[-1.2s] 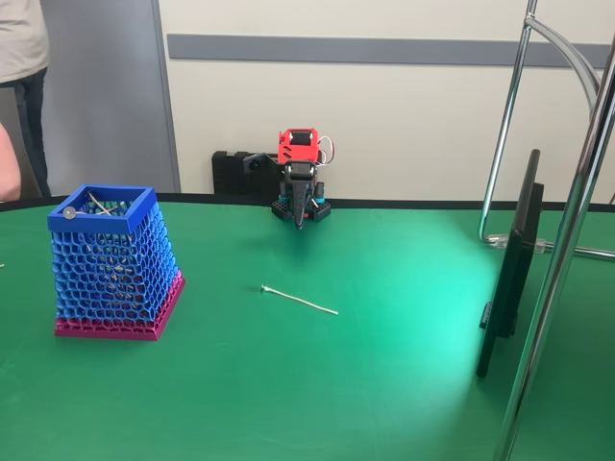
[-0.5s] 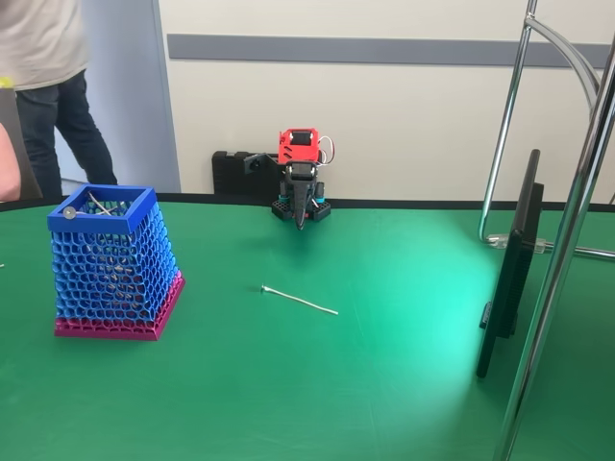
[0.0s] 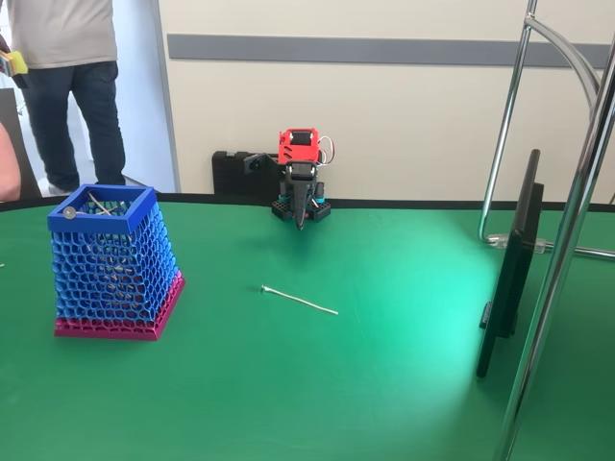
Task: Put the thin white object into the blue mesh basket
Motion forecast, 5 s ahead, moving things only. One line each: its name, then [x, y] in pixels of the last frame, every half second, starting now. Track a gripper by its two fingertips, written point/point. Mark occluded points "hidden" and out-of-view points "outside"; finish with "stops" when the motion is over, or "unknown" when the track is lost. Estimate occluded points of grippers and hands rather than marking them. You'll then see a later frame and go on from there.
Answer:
thin white wick with metal tab: [299, 300] [299, 300] [299, 300] [299, 300] [299, 300] [299, 300] [299, 300] [299, 300] [298, 300] [278, 281] [227, 236]
black robot gripper: [300, 230]/[302, 227] [300, 228]/[302, 226] [294, 230]/[296, 228] [286, 236]/[288, 233] [284, 249]/[286, 246] [274, 267]/[281, 263] [269, 279]/[277, 274] [266, 290]/[273, 283] [265, 292]/[271, 286] [245, 270]/[250, 267] [196, 223]/[200, 221]

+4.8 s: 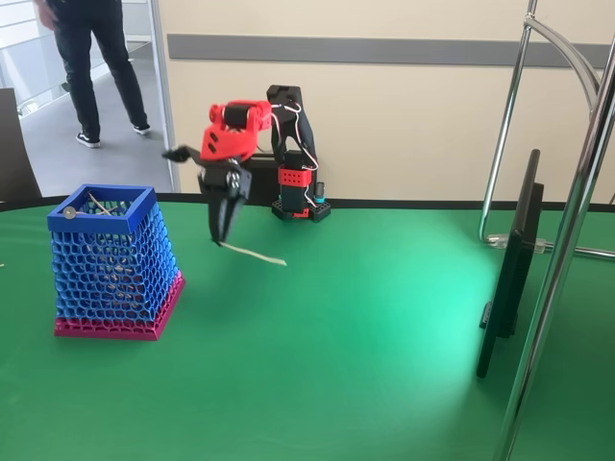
thin white wick with metal tab: [250, 253] [192, 212] [134, 172] [76, 132] [101, 177] [126, 222] [128, 244] [124, 262] [121, 276] stops
black robot gripper: [216, 244]/[221, 242] [166, 193]/[169, 189] [116, 141]/[118, 136] [65, 90]/[66, 84] [85, 137]/[86, 131] [106, 183]/[106, 178] [157, 207]/[157, 202] [215, 225]/[216, 221] [269, 240]/[270, 237] [292, 240]/[293, 237] [293, 231]/[295, 229]

